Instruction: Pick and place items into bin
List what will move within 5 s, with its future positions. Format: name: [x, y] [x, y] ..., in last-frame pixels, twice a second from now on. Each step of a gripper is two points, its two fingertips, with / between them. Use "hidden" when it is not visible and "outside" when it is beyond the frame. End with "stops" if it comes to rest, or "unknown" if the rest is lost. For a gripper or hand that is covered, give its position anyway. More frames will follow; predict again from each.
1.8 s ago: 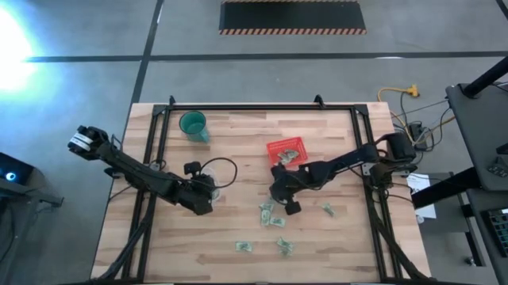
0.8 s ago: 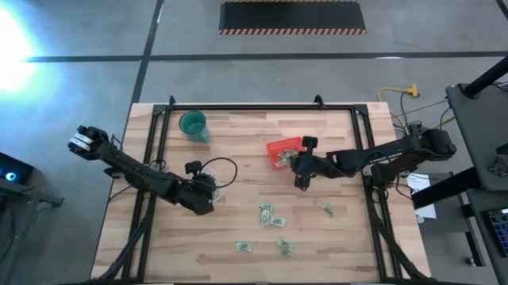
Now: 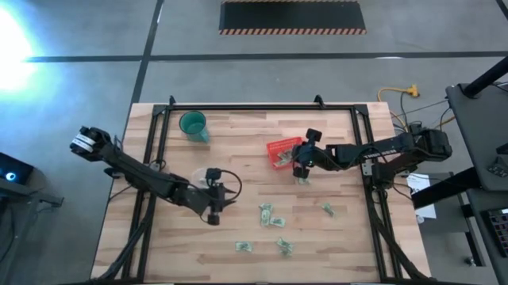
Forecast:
small green toy banknote: [267, 207] [267, 207] [267, 207] [267, 207] [267, 207] [267, 207] [267, 210] [265, 206] [258, 196] [243, 186] [224, 181]
robot's left gripper: [236, 193]/[236, 200] [249, 202]/[248, 208] [258, 201]/[257, 207] [262, 203]/[261, 209] [262, 202]/[261, 208] [263, 203]/[262, 208] [262, 205]/[262, 207] [261, 202]/[261, 202] [253, 192]/[253, 192] [237, 183]/[237, 183] [215, 178]/[215, 178]
robot's right gripper: [294, 150]/[295, 148] [292, 153]/[294, 146] [294, 163]/[295, 156] [296, 170]/[297, 164] stops

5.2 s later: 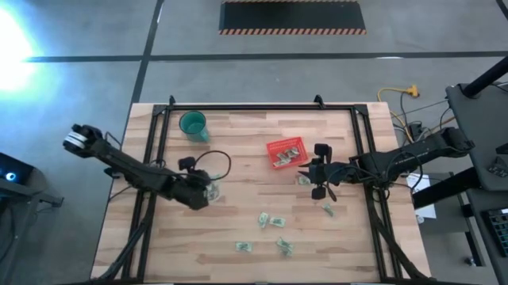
small green toy banknote: [216, 180] [210, 184] [210, 184] stops
robot's left gripper: [210, 178]/[210, 178] [206, 183]/[206, 183] [204, 185]/[204, 185] [204, 183]/[204, 184] [206, 185]/[209, 190] [223, 192]/[223, 198] stops
robot's right gripper: [299, 170]/[299, 167] [299, 170]/[299, 167] [299, 171]/[299, 167] [299, 171]/[300, 167] [306, 182]/[306, 179] [312, 183]/[313, 180] [310, 186]/[311, 179] [309, 181]/[311, 174] [308, 183]/[310, 176] [306, 185]/[308, 177] [306, 184]/[307, 179]

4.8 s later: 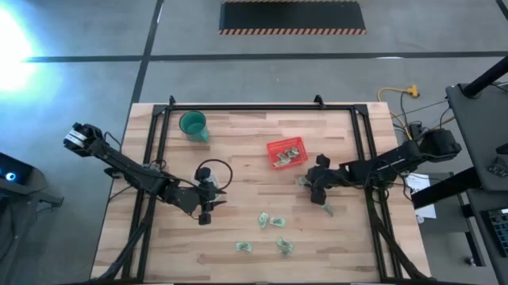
small green toy banknote: [304, 180] [306, 181] [303, 177] [296, 155] [291, 150] stops
robot's left gripper: [226, 193]/[226, 200] [226, 193]/[226, 200] [226, 193]/[226, 200] [230, 193]/[230, 200] [231, 193]/[231, 200] [231, 193]/[231, 200] [240, 209]/[239, 215] [245, 228]/[243, 234] [242, 240]/[240, 247] [245, 240]/[242, 248] [246, 240]/[242, 253]
robot's right gripper: [305, 185]/[306, 177] [307, 181]/[307, 180] [306, 178]/[306, 177] [298, 156]/[299, 156] [295, 149]/[295, 148] [291, 153]/[292, 150] [292, 157]/[294, 150] [299, 170]/[299, 162] [300, 175]/[300, 167] stops

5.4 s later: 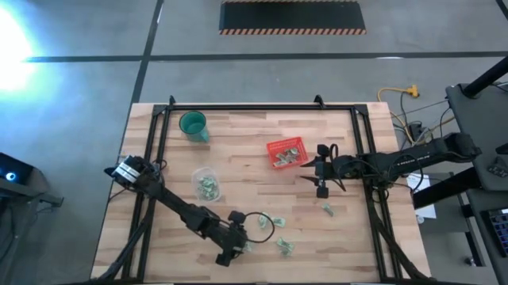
small green toy banknote: [244, 246] hidden hidden hidden hidden [206, 182] stops
robot's left gripper: [247, 241]/[243, 253] [245, 243]/[244, 248] [245, 241]/[244, 243] [243, 233]/[243, 233] [221, 190]/[221, 190] [205, 177]/[205, 177] [205, 176]/[206, 178] [207, 178]/[209, 183] stops
robot's right gripper: [300, 176]/[300, 167] [300, 176]/[300, 168] [300, 176]/[301, 168] [300, 175]/[301, 168] [300, 175]/[301, 169] [300, 175]/[301, 169] [300, 175]/[301, 169] [306, 194]/[305, 188] [320, 206]/[320, 201] [326, 204]/[328, 200] [328, 204]/[329, 200]

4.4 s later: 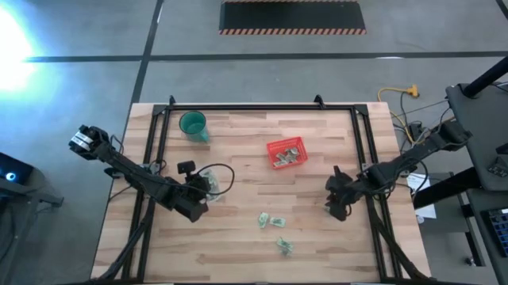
robot's right gripper: [326, 205]/[327, 200] [328, 204]/[329, 200] [327, 206]/[329, 202] [329, 207]/[329, 206] [325, 206]/[325, 206] [327, 212]/[327, 212] [335, 215]/[335, 215] [330, 220]/[330, 220] [326, 219]/[327, 213] [327, 217]/[332, 206] [329, 217]/[334, 206]

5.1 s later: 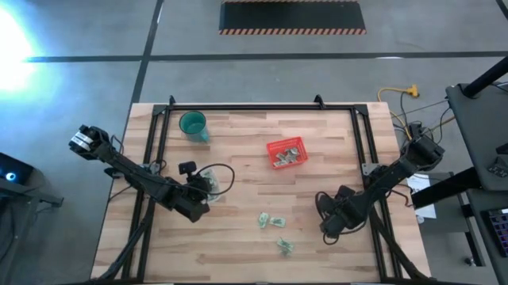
small green toy banknote: hidden hidden hidden [301, 178] [297, 165] [292, 146] hidden hidden hidden [283, 154] [283, 154]
robot's left gripper: [210, 179]/[211, 184] [210, 179]/[211, 184] [210, 179]/[211, 184] [210, 179]/[211, 184] [210, 179]/[211, 184] [210, 179]/[211, 184] [210, 179]/[212, 184] [211, 180]/[213, 184] [220, 184]/[221, 189] [247, 217]/[246, 222] [261, 227]/[259, 232]
robot's right gripper: [329, 216]/[334, 206] [331, 214]/[333, 209] [325, 206]/[325, 204] [307, 188]/[308, 187] [301, 158]/[301, 157] [292, 145]/[292, 144] [290, 147]/[290, 146] [289, 147]/[290, 145] [288, 151]/[289, 147] [291, 163]/[291, 160] [299, 175]/[300, 171]

